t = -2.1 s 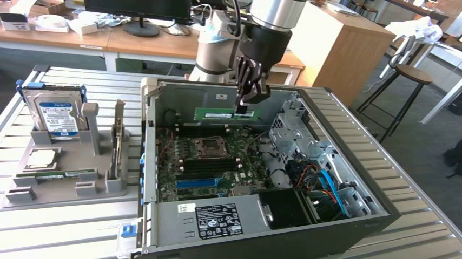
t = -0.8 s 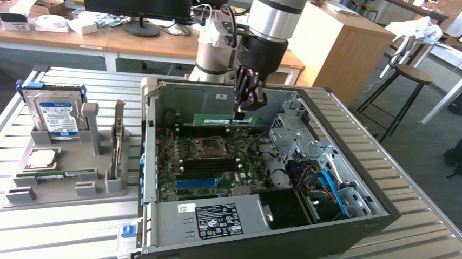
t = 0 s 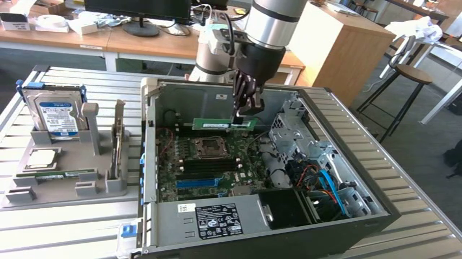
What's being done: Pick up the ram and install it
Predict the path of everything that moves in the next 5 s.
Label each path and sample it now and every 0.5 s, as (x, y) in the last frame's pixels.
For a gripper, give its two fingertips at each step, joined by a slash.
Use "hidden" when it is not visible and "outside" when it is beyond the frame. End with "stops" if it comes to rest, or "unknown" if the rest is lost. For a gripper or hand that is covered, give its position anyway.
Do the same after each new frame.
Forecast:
green RAM stick: (224, 124) (224, 126) (223, 129) (223, 130) (222, 130) (222, 131) stops
gripper: (235, 121)/(235, 122) (235, 123)/(235, 124) (234, 125)/(234, 126) (233, 127)/(234, 128) (233, 129)/(233, 129) stops

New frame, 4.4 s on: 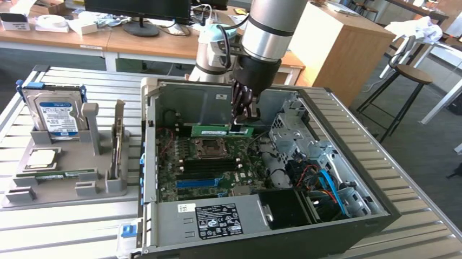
green RAM stick: (222, 132) (222, 134) (221, 136) (221, 138) (220, 140) (220, 142) (220, 143) (219, 144) stops
gripper: (233, 129)/(233, 129) (232, 131)/(233, 131) (232, 133)/(232, 133) (231, 135)/(231, 135) (231, 136)/(231, 137) (230, 138)/(230, 139) (230, 140)/(230, 140) (229, 141)/(229, 142) stops

